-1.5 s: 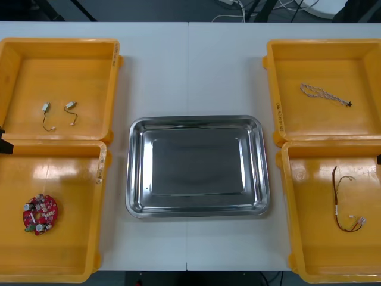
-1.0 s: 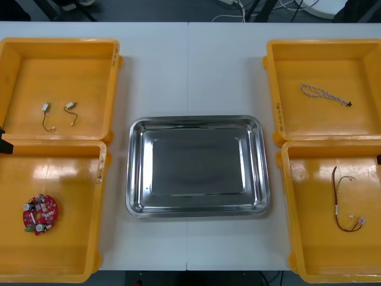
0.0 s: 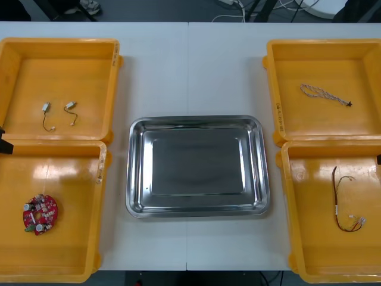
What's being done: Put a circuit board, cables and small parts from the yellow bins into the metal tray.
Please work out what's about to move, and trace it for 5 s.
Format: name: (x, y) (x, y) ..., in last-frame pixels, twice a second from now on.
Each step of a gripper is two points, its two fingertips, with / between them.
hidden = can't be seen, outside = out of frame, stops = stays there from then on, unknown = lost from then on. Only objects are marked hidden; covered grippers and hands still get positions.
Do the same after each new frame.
robot's left gripper: (12, 151)/outside (12, 151)/outside (12, 151)/outside (12, 151)/outside (12, 151)/outside (12, 151)/outside (12, 151)/outside (12, 151)/outside (14, 153)/outside (9, 152)/outside outside
robot's right gripper: (377, 162)/outside (377, 162)/outside (377, 162)/outside (377, 162)/outside (377, 162)/outside (377, 162)/outside (377, 162)/outside (377, 162)/outside (377, 158)/outside (377, 163)/outside (358, 180)/(379, 184)

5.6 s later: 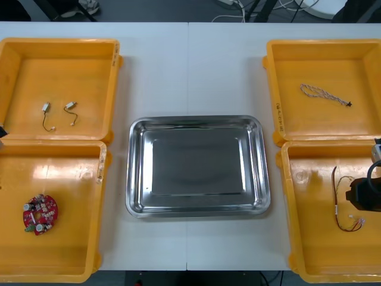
round red circuit board: (40, 214) (40, 214) (40, 214) (40, 214) (40, 214) (40, 214) (40, 214) (41, 216) (42, 217) (31, 208) (35, 187)
red, black and yellow wire harness: (346, 204) (346, 204) (346, 204) (346, 204) (346, 204) (345, 203) (345, 203) (348, 198) (352, 192) (367, 167) (369, 153)
robot's left gripper: outside (1, 208)/outside (17, 222)/(10, 202) (27, 234)/(21, 214) (33, 237)/(27, 218) (36, 240)/(30, 221) (37, 240)/(31, 221) (36, 237)/(33, 227) (35, 233)/(34, 231) (16, 228)/(16, 226) (16, 199)/(15, 197)
robot's right gripper: (346, 196)/(368, 198) (330, 203)/(351, 205) (330, 208)/(351, 211) (326, 207)/(346, 209) (326, 207)/(345, 210) (327, 205)/(336, 207) (331, 205)/(331, 205) (334, 201)/(335, 201) (352, 195)/(353, 195) (367, 169)/(367, 169) (375, 160)/(375, 160)

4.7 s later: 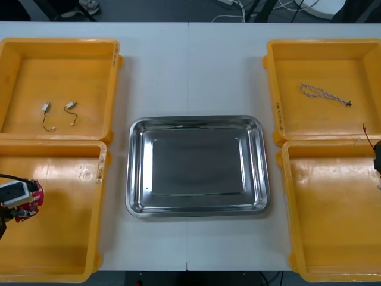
round red circuit board: (24, 201) (42, 178) (59, 154) (96, 152) (132, 156) (147, 166) (161, 176) (168, 181) stops
red, black and yellow wire harness: (373, 158) (366, 149) (358, 141) (337, 147) (317, 155) (316, 157) (315, 158) (314, 159) (314, 159) (310, 159) (290, 163)
robot's left gripper: (12, 216)/(12, 214) (16, 191)/(14, 189) (47, 171)/(45, 169) (102, 161)/(100, 159) (136, 172)/(134, 171) (154, 182)/(152, 181) (166, 189)/(164, 188) (168, 196)/(166, 195) (172, 198)/(164, 193) (174, 199)/(162, 191) (165, 191)/(152, 184)
robot's right gripper: (375, 165)/(375, 165) (372, 154)/(373, 154) (367, 144)/(368, 144) (328, 150)/(328, 150) (318, 161)/(318, 161) (319, 163)/(319, 163) (318, 164)/(318, 164) (318, 164)/(318, 164) (318, 164)/(318, 164) (315, 164)/(316, 164) (298, 167)/(298, 166)

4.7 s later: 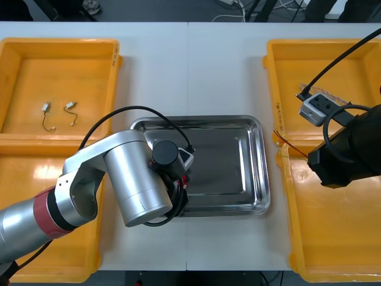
red, black and yellow wire harness: (307, 160) (280, 165) (252, 170) (231, 179) (220, 186) (219, 189) (221, 189) (222, 190) stops
robot's left gripper: (174, 199)/(162, 191) (158, 178)/(144, 171) (135, 143)/(119, 139) (90, 120)/(74, 117) (53, 113)/(37, 110) (40, 111)/(26, 106) (38, 106)/(25, 101) (38, 107)/(26, 100) (42, 110)/(30, 103) (49, 109)/(38, 102) (53, 109)/(41, 102)
robot's right gripper: (309, 165)/(310, 165) (287, 169)/(288, 168) (261, 175)/(261, 174) (239, 184)/(239, 184) (223, 184)/(223, 183) (224, 185)/(224, 184) (228, 188)/(228, 187) (231, 191)/(231, 189) (235, 199)/(234, 179) (250, 183)/(252, 163) (268, 133)/(276, 114)

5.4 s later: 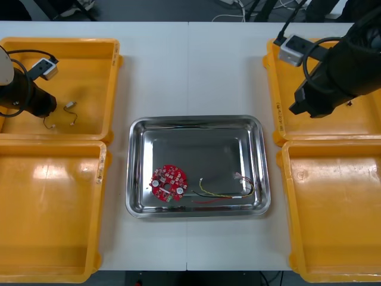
small white part with short wire: (48, 114) (48, 114) (48, 114) (45, 116) (45, 120) (43, 108) (67, 106) (121, 125) (149, 140) (162, 148) hidden
robot's left gripper: (53, 108)/(42, 102) (54, 108)/(43, 102) (54, 108)/(43, 102) (51, 107)/(48, 105) (52, 112)/(49, 110) (50, 97)/(47, 95) (68, 89)/(64, 87) (125, 110)/(120, 109) (157, 130)/(152, 128) (159, 140)/(155, 139) (164, 144)/(155, 142)
robot's right gripper: (293, 110)/(305, 94) (321, 95)/(336, 84) (345, 95)/(363, 91) (351, 98)/(368, 95) (353, 83)/(371, 79) (347, 80)/(366, 77) (338, 96)/(353, 89) (332, 96)/(344, 86) (324, 102)/(336, 92) (324, 101)/(336, 91) (321, 98)/(333, 89)

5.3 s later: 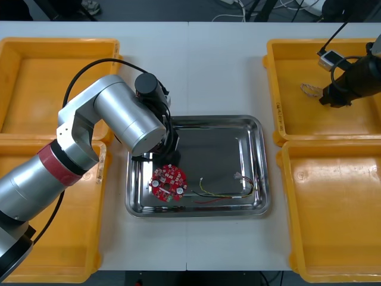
twisted pink and white cable: (324, 94) (322, 93) (320, 92) (321, 89) (327, 82) (333, 76) (310, 72) (286, 68) (257, 87) (250, 104) (245, 121)
robot's left gripper: (168, 145)/(151, 141) (166, 149)/(149, 145) (153, 137)/(133, 134) (120, 114)/(99, 114) (97, 107)/(78, 105) (84, 103)/(66, 102) (80, 105)/(63, 103) (76, 108)/(60, 104) (77, 107)/(61, 104) (76, 105)/(72, 104) (74, 110)/(71, 109)
robot's right gripper: (321, 102)/(333, 93) (321, 99)/(328, 94) (324, 95)/(324, 95) (324, 89)/(324, 89) (344, 84)/(344, 84) (343, 69)/(343, 69) (322, 56)/(322, 56) (293, 56)/(293, 56) (267, 76)/(267, 76) (259, 99)/(259, 99) (256, 115)/(256, 115)

